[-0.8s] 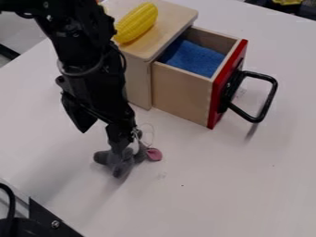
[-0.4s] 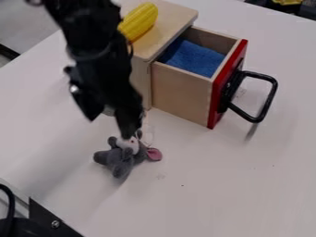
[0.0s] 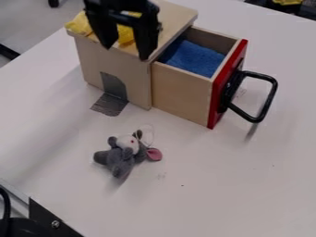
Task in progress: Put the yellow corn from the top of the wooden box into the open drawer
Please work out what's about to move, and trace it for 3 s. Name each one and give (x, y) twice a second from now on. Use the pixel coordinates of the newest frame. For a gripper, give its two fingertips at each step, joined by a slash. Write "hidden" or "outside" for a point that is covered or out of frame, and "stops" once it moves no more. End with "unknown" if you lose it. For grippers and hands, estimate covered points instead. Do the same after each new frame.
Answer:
yellow toy corn: (135, 23) (138, 26) (141, 28) (154, 34) (190, 52) (194, 61) (197, 67)
black robot gripper: (108, 48)/(144, 60) (117, 41)/(150, 53) (127, 35)/(156, 45) (146, 35)/(172, 44) (180, 51)/(207, 59) (179, 51)/(211, 62) (178, 51)/(213, 64)

